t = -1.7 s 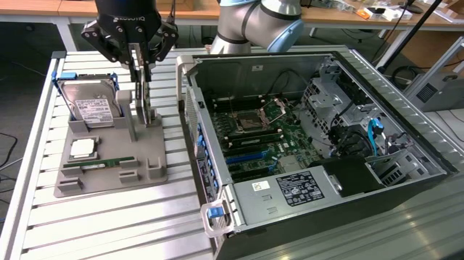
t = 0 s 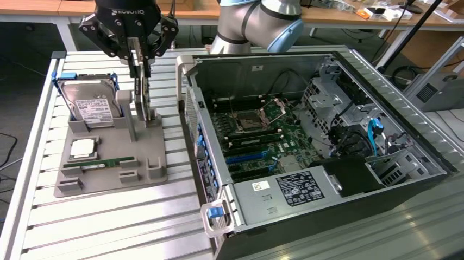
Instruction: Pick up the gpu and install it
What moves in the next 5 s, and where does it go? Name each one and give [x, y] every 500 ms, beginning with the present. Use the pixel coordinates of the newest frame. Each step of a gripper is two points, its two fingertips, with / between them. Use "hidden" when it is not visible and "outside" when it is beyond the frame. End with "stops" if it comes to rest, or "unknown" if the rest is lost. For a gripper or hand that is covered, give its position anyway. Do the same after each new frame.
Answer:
graphics card: [142, 85] [142, 83] [141, 81] [141, 79] [140, 76] [140, 73] [139, 71] [140, 70] [145, 71] [149, 72] [154, 72]
black two-finger gripper: [133, 77]/[148, 77] [133, 75]/[148, 74] [133, 73]/[147, 72] [132, 71]/[147, 70] [132, 68]/[147, 68] [131, 66]/[146, 65] [131, 63]/[146, 63] [132, 62]/[147, 62] [137, 63]/[152, 63] [141, 64]/[156, 63] [146, 65]/[160, 64]

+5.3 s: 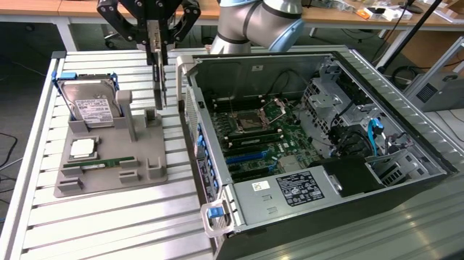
graphics card: [159, 72] [166, 73] [172, 73] [178, 74] [183, 74] [189, 74] [194, 74] [199, 75] [204, 75] [209, 76] [214, 76]
black two-finger gripper: [151, 65]/[165, 64] [157, 65]/[172, 64] [163, 66]/[177, 65] [169, 67]/[183, 66] [175, 67]/[188, 66] [180, 67]/[193, 66] [186, 67]/[199, 66] [191, 67]/[204, 67] [196, 68]/[208, 67] [201, 68]/[213, 67] [206, 68]/[218, 67]

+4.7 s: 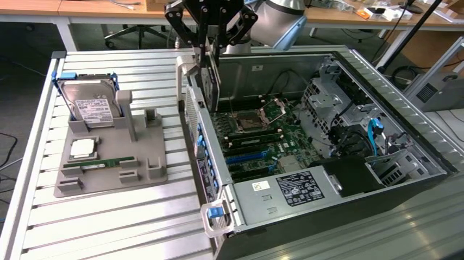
graphics card: [211, 76] [216, 76] [220, 76] [225, 76] [230, 77] [234, 76] [241, 76] [250, 76] [260, 76] [268, 77] [276, 79]
black two-finger gripper: [203, 68]/[215, 67] [208, 68]/[220, 67] [213, 68]/[225, 67] [218, 67]/[230, 67] [222, 67]/[235, 66] [227, 67]/[239, 66] [234, 67]/[247, 66] [244, 67]/[256, 67] [254, 68]/[267, 67] [262, 69]/[275, 69] [270, 71]/[282, 71]

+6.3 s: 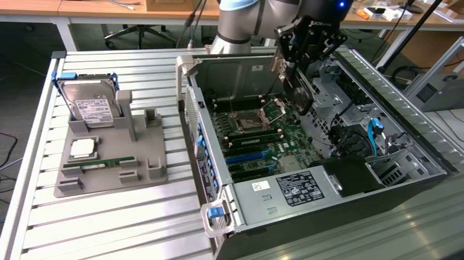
graphics card: [295, 84] [297, 86] [299, 88] [301, 91] [302, 93] [303, 94] [304, 93] [304, 92] [303, 91] stops
black two-finger gripper: [289, 77]/[300, 76] [291, 79]/[302, 78] [293, 81]/[304, 80] [295, 83]/[306, 83] [297, 86]/[308, 85] [298, 87]/[309, 86] stops

